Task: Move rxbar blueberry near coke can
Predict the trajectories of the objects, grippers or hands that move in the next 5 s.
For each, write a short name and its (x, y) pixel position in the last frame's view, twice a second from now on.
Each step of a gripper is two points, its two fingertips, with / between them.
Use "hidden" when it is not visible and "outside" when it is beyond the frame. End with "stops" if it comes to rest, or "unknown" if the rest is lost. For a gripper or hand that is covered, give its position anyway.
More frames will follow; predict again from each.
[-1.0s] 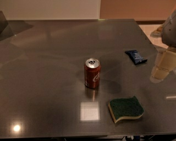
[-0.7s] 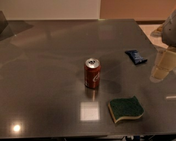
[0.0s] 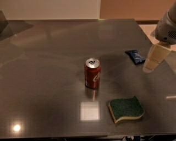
blue snack bar: (136, 57) (136, 57) (136, 57) (136, 57) (136, 57) (136, 57) (136, 57) (136, 56) (133, 56) (127, 59) (121, 61)
robot gripper: (147, 71)/(152, 35) (141, 67)/(151, 38) (137, 63)/(149, 40) (134, 62)/(146, 45) (132, 62)/(145, 48) (130, 63)/(144, 51) (130, 64)/(143, 54) (133, 61)/(141, 54) (134, 60)/(138, 55) (129, 63)/(133, 57) (124, 65)/(127, 59)

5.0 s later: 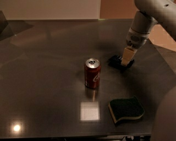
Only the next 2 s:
blue snack bar: (121, 61) (116, 66) (112, 70) (108, 73) (107, 72)
robot gripper: (124, 65)/(127, 59) (119, 69)/(122, 64) (115, 74)/(117, 68) (111, 76)/(113, 70) (111, 75)/(112, 69)

